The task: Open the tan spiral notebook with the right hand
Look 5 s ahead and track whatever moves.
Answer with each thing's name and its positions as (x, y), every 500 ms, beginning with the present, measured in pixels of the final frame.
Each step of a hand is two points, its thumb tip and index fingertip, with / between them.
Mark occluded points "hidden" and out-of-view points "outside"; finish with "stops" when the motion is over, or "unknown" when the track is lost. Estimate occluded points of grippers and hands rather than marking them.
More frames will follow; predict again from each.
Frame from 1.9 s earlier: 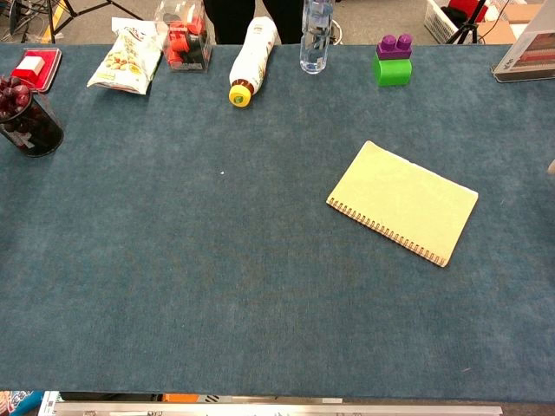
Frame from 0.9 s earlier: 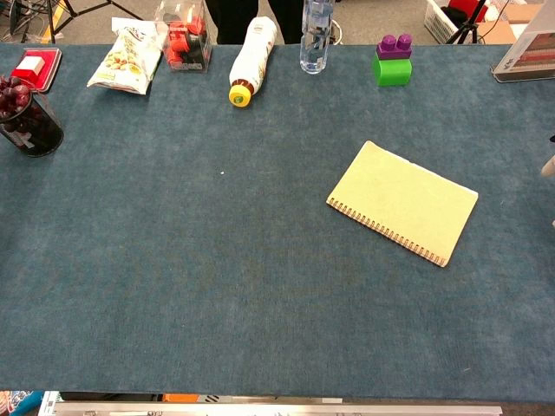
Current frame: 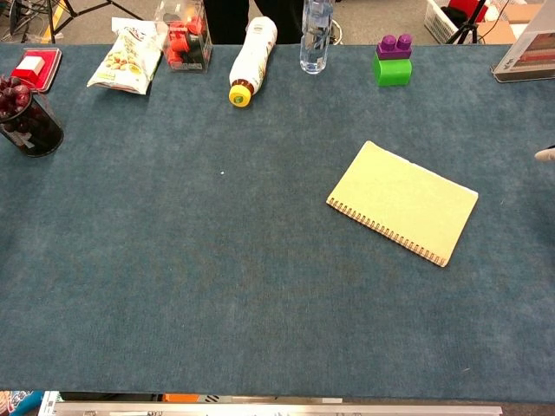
tan spiral notebook: (403, 201) (403, 201) (403, 201) (403, 201) (403, 201) (399, 204) (387, 208) (375, 213) (373, 215) stops
white and black robot hand: (553, 180)/(535, 157) (547, 183)/(503, 164) (519, 189)/(477, 172) (508, 193)/(467, 178) (496, 197)/(455, 183) (484, 205)/(442, 192) (477, 212)/(433, 202) (473, 219)/(425, 211) (480, 206)/(427, 197) (464, 198)/(411, 187) (412, 199)/(364, 189)

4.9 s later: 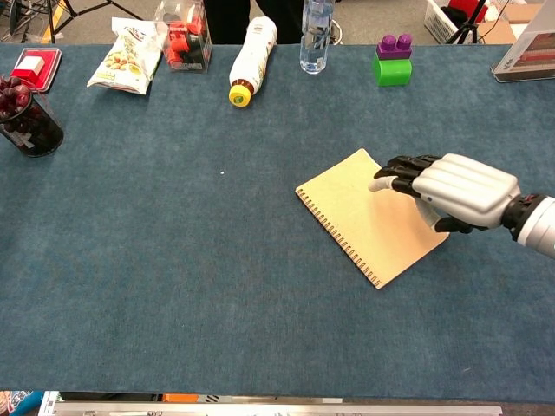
tan spiral notebook: (371, 216) (371, 216) (371, 216) (371, 216) (375, 216) (380, 217) (383, 218) (383, 218) (386, 218) (401, 221) (404, 222)
white and black robot hand: (417, 198)/(369, 188) (390, 203)/(340, 193) (366, 204)/(314, 195) (347, 208)/(297, 200) (347, 209)/(298, 202) (358, 205)/(309, 197) (370, 197)/(322, 187) (361, 203)/(312, 196) (357, 208)/(308, 203) (378, 205)/(330, 198) (403, 205)/(354, 196)

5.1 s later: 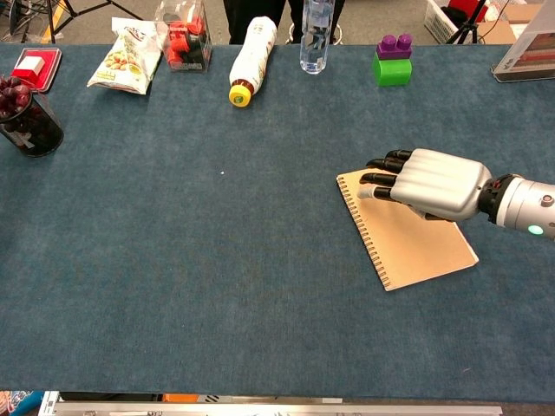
tan spiral notebook: (404, 222) (404, 222) (407, 223) (417, 225) (422, 227) stops
white and black robot hand: (408, 205)/(358, 195) (384, 204)/(336, 193) (390, 200)/(343, 189) (412, 200)/(363, 189) (431, 199)/(380, 188) (415, 202)/(365, 190) (409, 202)/(360, 190) (419, 196)/(370, 184) (443, 195)/(394, 175) (488, 220)/(425, 185) (503, 240)/(435, 199)

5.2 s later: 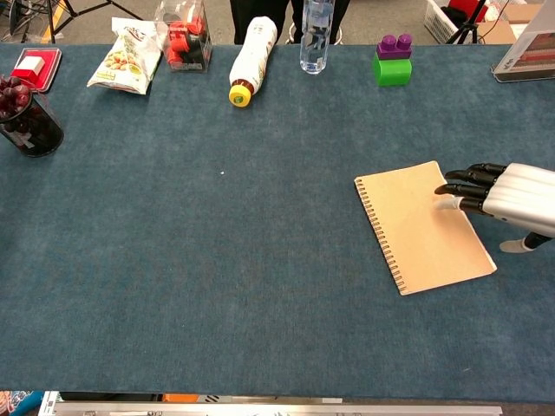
tan spiral notebook: (422, 227) (422, 227) (422, 227) (420, 226) (414, 223) (409, 220) (410, 221) (414, 224) (443, 226) (476, 225) (466, 225)
white and black robot hand: (500, 247)/(434, 205) (491, 250)/(426, 209) (485, 249)/(420, 207) (480, 247)/(417, 202) (474, 240)/(416, 197) (467, 231)/(417, 203) (466, 227)/(427, 212) (467, 225)/(441, 221) (502, 224)/(474, 220) (523, 215)/(507, 217) (477, 214)/(447, 200)

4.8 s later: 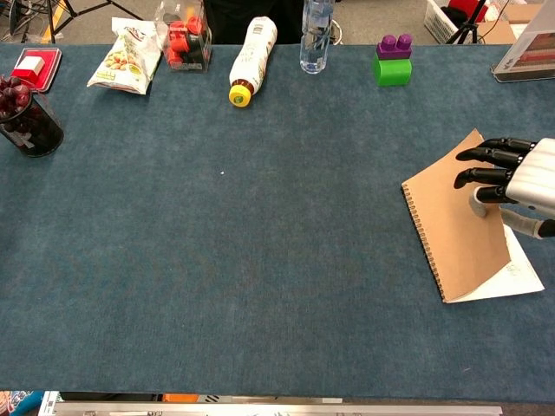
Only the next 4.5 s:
tan spiral notebook: (467, 225) (464, 225) (448, 227) (427, 239) (422, 243) stops
white and black robot hand: (498, 213)/(481, 215) (446, 216)/(397, 178) (406, 227)/(353, 180) (387, 229)/(336, 180) (397, 211)/(367, 182) (449, 192)/(436, 178) (529, 188)/(523, 171) (553, 198)/(553, 178) outside outside

